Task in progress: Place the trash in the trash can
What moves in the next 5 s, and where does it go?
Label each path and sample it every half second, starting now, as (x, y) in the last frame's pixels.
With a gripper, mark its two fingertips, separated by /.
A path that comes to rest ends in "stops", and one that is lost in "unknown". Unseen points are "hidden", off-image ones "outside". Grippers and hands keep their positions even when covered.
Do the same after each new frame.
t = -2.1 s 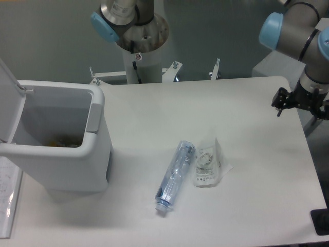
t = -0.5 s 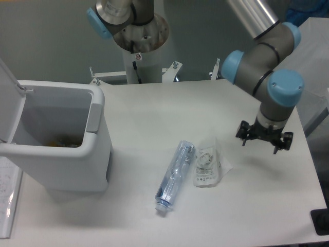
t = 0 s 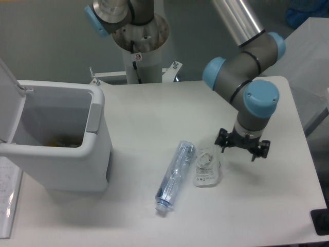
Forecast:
white plastic wrapper: (210, 164) (210, 165) (211, 167) (215, 170) (229, 178) (231, 187) (190, 164) (117, 129) (59, 104) (66, 136) (67, 143)
gripper: (253, 158)/(225, 150) (231, 165)/(205, 156) (217, 159)/(211, 157) (219, 158)/(219, 158) (238, 165)/(238, 165) (239, 179)/(239, 179) (188, 156)/(188, 156) (122, 122)/(121, 121) (77, 99)/(61, 91) (88, 100)/(51, 81) (153, 124)/(116, 110)

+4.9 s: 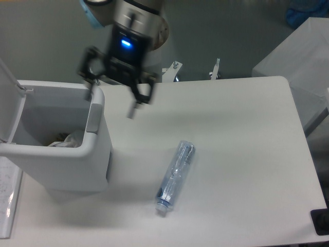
clear plastic bottle: (176, 175) (176, 175) (176, 175) (176, 175) (176, 175) (175, 177) (178, 181) (180, 183) (190, 186) (211, 189) (202, 174)
gripper: (130, 116)/(92, 100) (213, 158)/(179, 152) (195, 198)/(165, 192) (185, 186)/(158, 179) (187, 189)/(161, 183) (189, 190)/(163, 183) (186, 195)/(171, 191) (186, 195)/(173, 192) (195, 196)/(180, 193) (223, 199)/(204, 195) (216, 183)/(195, 174)

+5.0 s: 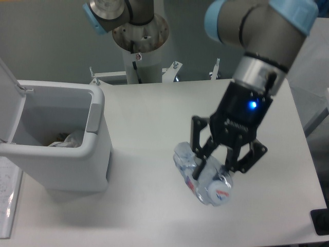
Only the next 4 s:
white plastic wrapper: (67, 143) (67, 143) (67, 143) (65, 143) (61, 144) stops
clear plastic bottle: (202, 174) (145, 142) (68, 120) (45, 123) (67, 142) (70, 145) stops
gripper: (216, 183)/(195, 174) (152, 151)/(131, 138) (77, 127)/(56, 112) (41, 134)/(19, 117) (58, 145)/(24, 119) (124, 155)/(86, 136) (228, 165)/(192, 156) (302, 163)/(264, 159) outside/(299, 145)

